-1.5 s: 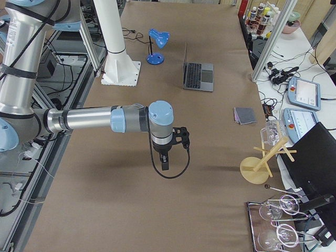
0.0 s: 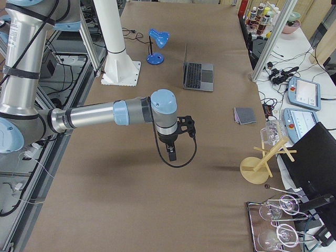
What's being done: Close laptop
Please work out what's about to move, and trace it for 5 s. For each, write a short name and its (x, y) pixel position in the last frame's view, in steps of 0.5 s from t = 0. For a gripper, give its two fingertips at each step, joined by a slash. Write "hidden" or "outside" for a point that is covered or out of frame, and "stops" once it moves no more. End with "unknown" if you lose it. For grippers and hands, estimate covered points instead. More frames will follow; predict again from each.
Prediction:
left gripper: (173, 161)/(173, 160) (173, 152)/(174, 151) (173, 144)/(174, 143) (172, 133)/(175, 133) (171, 116)/(174, 116) (169, 99)/(172, 99) (165, 87)/(168, 87) (167, 79)/(170, 79) (170, 72)/(172, 72) (172, 68)/(175, 68) (175, 69)/(177, 69)
right gripper: outside outside outside outside outside (185, 27)/(185, 26) (179, 34)/(180, 33) (178, 38)/(179, 37) (177, 42)/(178, 41) (179, 44)/(179, 43) (182, 44)/(183, 43)

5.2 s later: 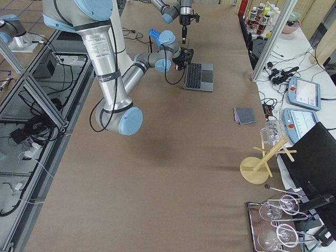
left gripper: (176, 70)/(178, 70) (182, 71)/(184, 71) (187, 73)/(190, 73) (192, 76)/(195, 76) (196, 80)/(199, 80) (201, 84)/(203, 84) (207, 88)/(209, 88) (205, 113)/(206, 113) (188, 147)/(189, 147) (170, 177)/(171, 176) (163, 182)/(163, 181)
right gripper: (184, 44)/(184, 43) (190, 45)/(191, 45) (197, 47)/(198, 47) (200, 51)/(201, 51) (203, 56)/(204, 55) (206, 59)/(207, 59) (208, 41)/(208, 41) (204, 24)/(205, 24) outside outside outside

